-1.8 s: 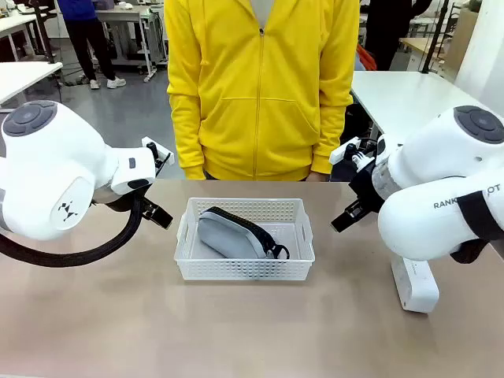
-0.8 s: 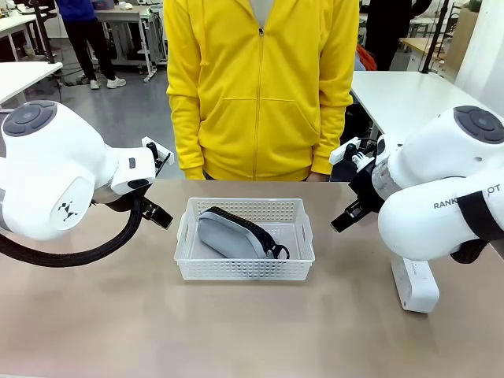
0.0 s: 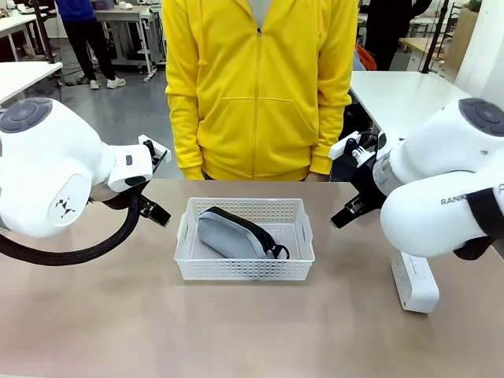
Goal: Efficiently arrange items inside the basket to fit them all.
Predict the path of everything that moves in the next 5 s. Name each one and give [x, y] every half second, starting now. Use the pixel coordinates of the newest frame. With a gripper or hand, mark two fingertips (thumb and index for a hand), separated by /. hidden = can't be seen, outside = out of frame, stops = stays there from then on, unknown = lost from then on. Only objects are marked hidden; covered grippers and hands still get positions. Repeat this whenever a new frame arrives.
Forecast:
grey zippered pouch: [239, 235] [239, 233] [240, 230] [240, 228] [276, 227] [283, 236] stops
hand on the left: outside outside outside [220, 197]/[217, 213] [264, 182]/[259, 198] [259, 180]/[257, 190] [217, 160]/[213, 166] outside outside outside outside
hand on the right: [304, 187]/[309, 198] [280, 195]/[289, 201] [256, 202]/[270, 204] [232, 209]/[250, 207] [265, 203]/[280, 207] [282, 202]/[294, 205] [283, 155]/[288, 160] [286, 184]/[291, 195] [285, 186]/[290, 196] [290, 187]/[295, 197] [295, 188]/[300, 198]
robot's left gripper: [160, 224]/[132, 208] [131, 201]/[101, 198] [2, 95]/[6, 128] outside outside outside outside stops
robot's right gripper: [352, 204]/[326, 222] [374, 197]/[349, 207] outside outside outside outside outside outside [458, 212]/[422, 201] [417, 246]/[371, 249] [442, 234]/[394, 230]

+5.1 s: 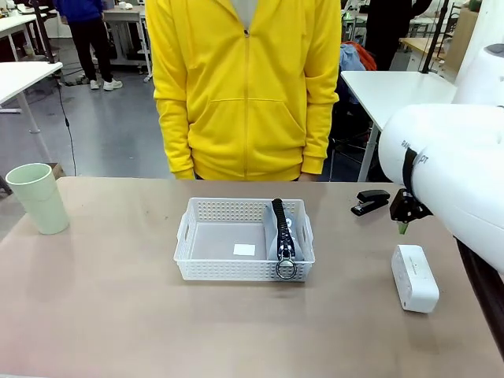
white power strip: [415, 279] [415, 279] [415, 279] [415, 279] [415, 279] [415, 279] [416, 279] [419, 271] [428, 241] [423, 229] [373, 210]
hand on the right: [298, 188]/[302, 198] [307, 190]/[311, 201] [311, 191]/[315, 202] [311, 191]/[316, 202] [311, 191]/[316, 202] [310, 191]/[315, 202] [309, 191]/[314, 202] [309, 191]/[313, 202] [308, 191]/[312, 202] [307, 191]/[312, 202] outside
robot's right gripper: [443, 235]/[395, 230] [442, 235]/[394, 231] [432, 258]/[386, 252] [431, 276]/[385, 270] [438, 292]/[392, 284] [420, 291]/[394, 286] [409, 286]/[396, 284] [414, 284]/[391, 280] [424, 242]/[401, 241] [426, 241]/[403, 240] [408, 233]/[388, 234]

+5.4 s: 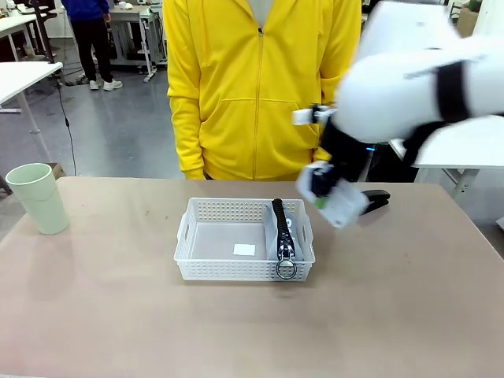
white power strip: [332, 195] [232, 203] [228, 211] [229, 226] [228, 234] [227, 235] [227, 235] [227, 235] [227, 235] [245, 235] [255, 236]
hand on the left: outside outside outside outside outside outside outside outside [202, 179]/[204, 195] [231, 204]/[231, 221] [237, 200]/[238, 218]
hand on the right: outside [307, 190]/[312, 200] [306, 189]/[311, 199] [306, 188]/[310, 199] [306, 188]/[310, 198] [305, 188]/[309, 198] [293, 180]/[295, 191] [274, 166]/[271, 180] [243, 165]/[239, 185] [229, 188]/[237, 219] [236, 181]/[245, 215]
robot's right gripper: [317, 197]/[301, 205] [228, 207]/[215, 218] [225, 214]/[213, 225] [228, 234]/[217, 246] [231, 226]/[211, 247] [231, 225]/[212, 246] [246, 193]/[226, 216] [335, 196]/[309, 206] [419, 200]/[402, 188] [460, 216]/[457, 197] [455, 214]/[451, 195]

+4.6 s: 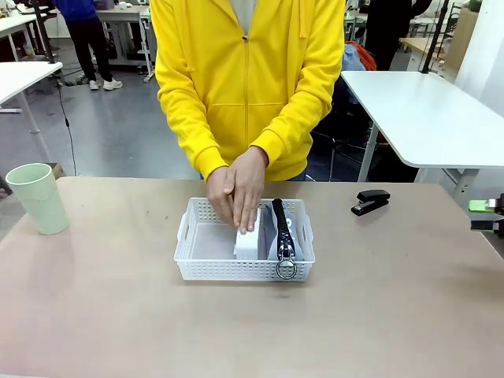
hand on the left: [236, 209]/[236, 226] [238, 197]/[238, 216] [201, 181]/[196, 191] outside outside outside outside outside outside outside outside
hand on the right: [227, 192]/[237, 226] [239, 178]/[247, 212] [281, 178]/[287, 192] [285, 183]/[291, 193] [285, 187]/[290, 197] [288, 188]/[293, 198] [301, 189]/[306, 199] stops
robot's right gripper: [460, 222]/[458, 203] [456, 212]/[451, 194] [459, 213]/[456, 193] [459, 213]/[455, 193] [438, 202]/[419, 185] [412, 183]/[380, 178] [402, 179]/[373, 177] [391, 183]/[364, 181] [392, 183]/[365, 182] [383, 184]/[373, 195] [376, 187]/[392, 205]

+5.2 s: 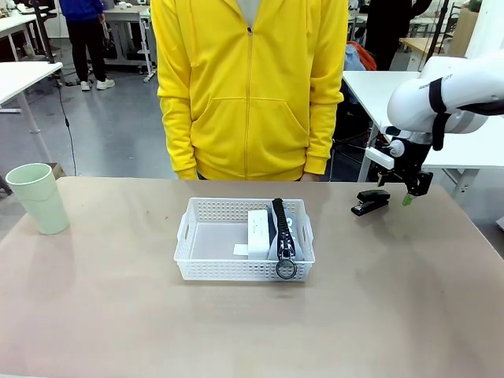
black stapler: [371, 202] [371, 202] [371, 202] [371, 202] [371, 202] [371, 202] [371, 203] [372, 204] [370, 200] [366, 189] [378, 210]
robot's right gripper: [373, 187]/[397, 204] [371, 187]/[397, 203] [364, 181]/[387, 199] [356, 181]/[379, 198] [353, 199]/[376, 214] [357, 203]/[374, 213] [360, 206]/[370, 211] [359, 205]/[369, 210] [359, 205]/[368, 210] [351, 191]/[356, 197] [367, 220]/[372, 229]

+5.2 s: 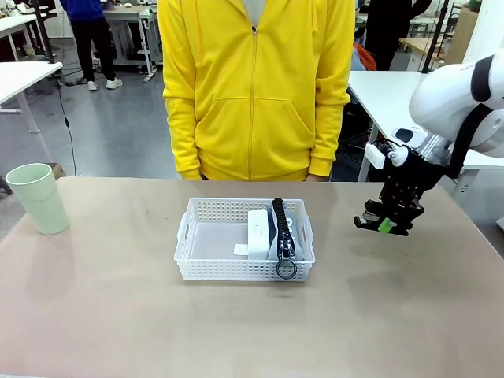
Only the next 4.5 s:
black stapler: [383, 219] [346, 212] [310, 204] [276, 201] [251, 213] [227, 225] [223, 233] [223, 239] stops
robot's right gripper: [369, 222]/[373, 231] [365, 221]/[369, 230] [323, 203]/[322, 211] [254, 204]/[249, 213] [223, 210]/[218, 219] [213, 227]/[209, 235] [216, 239]/[213, 247] [218, 234]/[213, 248] [220, 226]/[211, 247] [256, 195]/[245, 213]

